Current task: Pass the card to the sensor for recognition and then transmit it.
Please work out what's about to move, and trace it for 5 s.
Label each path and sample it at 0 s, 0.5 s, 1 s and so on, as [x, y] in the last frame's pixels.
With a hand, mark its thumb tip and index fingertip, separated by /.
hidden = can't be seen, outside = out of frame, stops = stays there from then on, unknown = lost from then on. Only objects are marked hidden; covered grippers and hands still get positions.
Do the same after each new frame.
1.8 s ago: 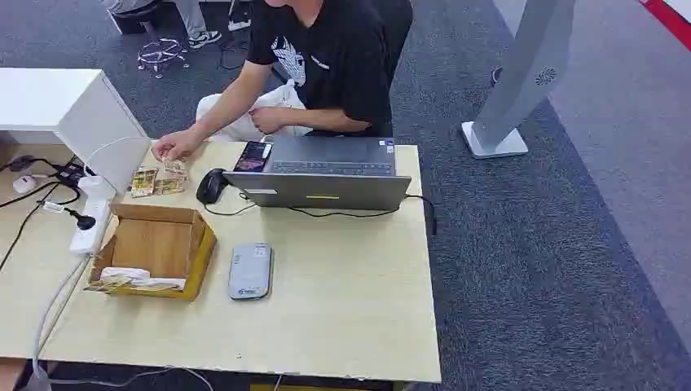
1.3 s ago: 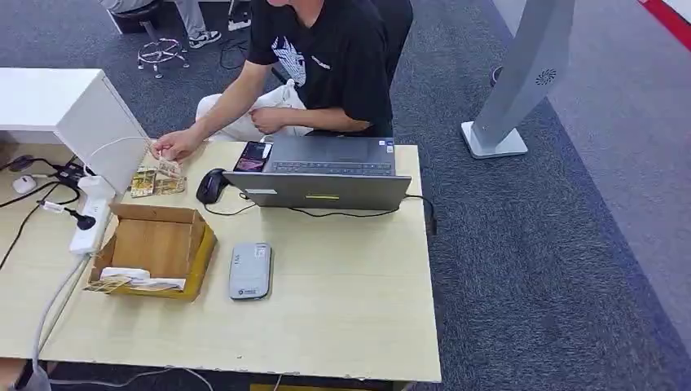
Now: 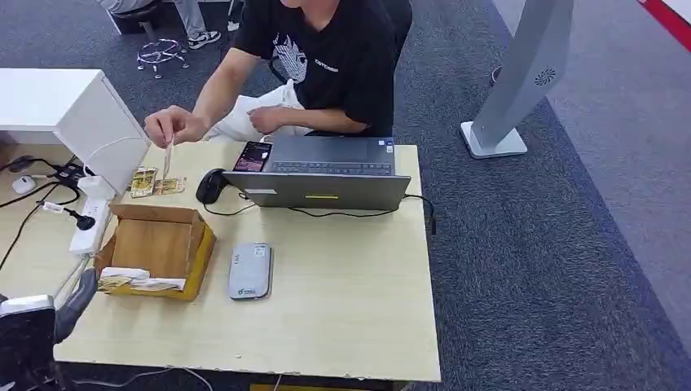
pale printed card: [167, 160] [145, 198] [140, 254] [132, 253] [113, 243] [145, 242] [180, 249] [207, 260] [216, 269] [216, 272] [184, 237]
yellow cardboard box: [152, 252] [152, 252] [152, 252] [152, 252] [152, 252] [146, 242] stops
grey card reader: [249, 271] [249, 271] [249, 271] [249, 271] [249, 271] [249, 271] [247, 274] [236, 278] [230, 279] stops
yellow printed card: [157, 287] [157, 287] [157, 287] [157, 287] [157, 287] hidden hidden [146, 270] stops
robot hand: [92, 270]/[2, 294] [127, 258]/[44, 217] [144, 260]/[70, 217] [137, 256]/[91, 220] [114, 251]/[93, 243] [141, 252]/[129, 241] [174, 257]/[168, 244] [203, 267]/[197, 253] [213, 276]/[208, 262] [215, 276]/[211, 262] [187, 241]/[181, 227]
human hand on the left: [175, 139]/[166, 143] [157, 174]/[147, 176] [160, 237]/[151, 237] [154, 235]/[146, 234] [150, 224]/[135, 226] [170, 200]/[144, 208] [221, 234]/[200, 243] [236, 220]/[225, 230] [196, 161]/[188, 164] [188, 154]/[180, 154] [181, 142]/[171, 144]

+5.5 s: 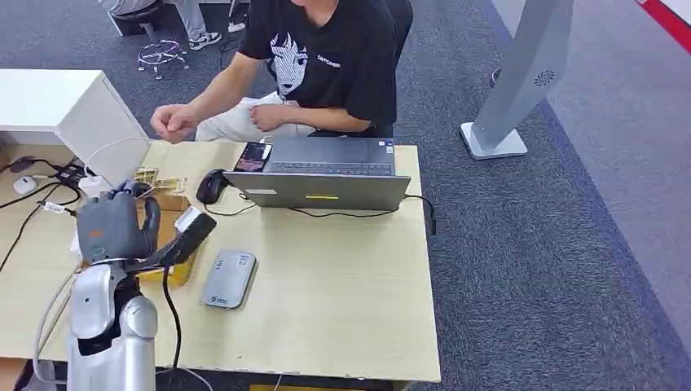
pale printed card: [144, 193] [125, 161] [117, 137] hidden [150, 160] [141, 175] stops
robot hand: [151, 199]/[142, 185] [124, 170]/[113, 153] [110, 144]/[106, 129] [174, 189]/[153, 126] [197, 230]/[184, 162] [190, 271]/[182, 201] [150, 276]/[135, 203] [125, 282]/[105, 211] [114, 294]/[94, 228] [104, 306]/[82, 245] [132, 297]/[116, 235]
human hand on the left: [171, 127]/[159, 132] [131, 157]/[123, 163] [120, 131]/[114, 139] [148, 137]/[137, 138] [154, 152]/[147, 152] [151, 172]/[136, 174] [149, 180]/[135, 185] [149, 180]/[137, 188] [149, 177]/[137, 186] [149, 174]/[138, 184] [162, 177]/[145, 181]

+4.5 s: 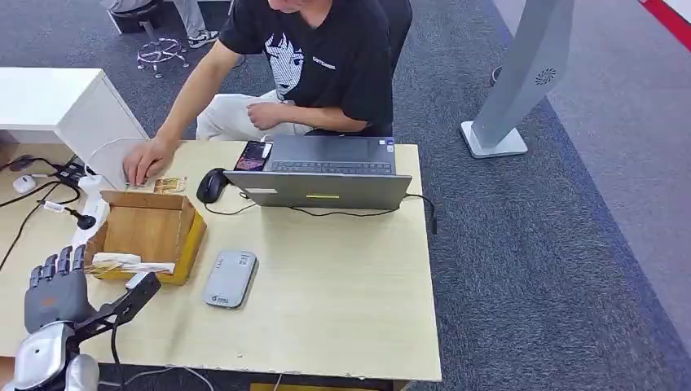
yellow printed card: [146, 270] [146, 270] [146, 270] [148, 271] [148, 271] [148, 271] [150, 268] [150, 264] [121, 219] [86, 153] [146, 155]
robot hand: [104, 306]/[82, 245] [132, 297]/[116, 235] [160, 288]/[149, 226] [161, 288]/[155, 234] [160, 282]/[159, 248] [160, 279]/[160, 257] [159, 272]/[159, 257] [157, 267]/[156, 254] [128, 224]/[125, 208] [93, 163]/[87, 142] [117, 173]/[94, 108]
human hand on the left: [149, 174]/[138, 184] [162, 177]/[145, 181] [175, 180]/[152, 179] [178, 192]/[158, 197] [178, 192]/[158, 199] [179, 192]/[158, 199] [179, 193]/[157, 199] [178, 193]/[157, 199] [138, 171]/[128, 184] [83, 138]/[91, 157] [147, 149]/[140, 153]

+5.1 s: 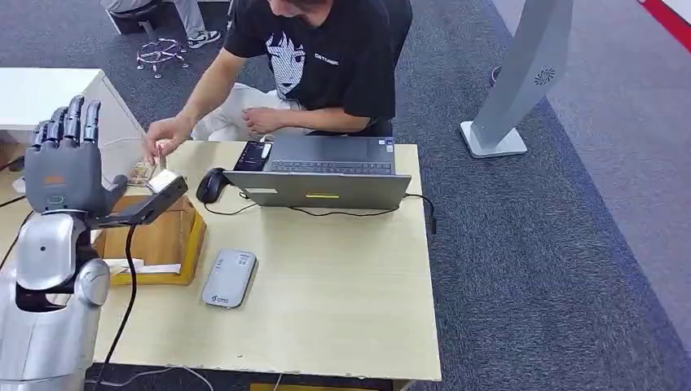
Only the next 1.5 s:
yellow printed card: [161, 158] [181, 184] [191, 175] [198, 170]
yellow printed card: hidden [174, 185] [189, 176] [198, 171]
robot hand: [123, 177]/[95, 102] [144, 225]/[89, 159] [62, 291]/[33, 257] [13, 331]/[0, 315]
human hand on the left: [163, 152]/[152, 154] [186, 177]/[165, 188] [195, 166]/[182, 176] [201, 160]/[192, 168]

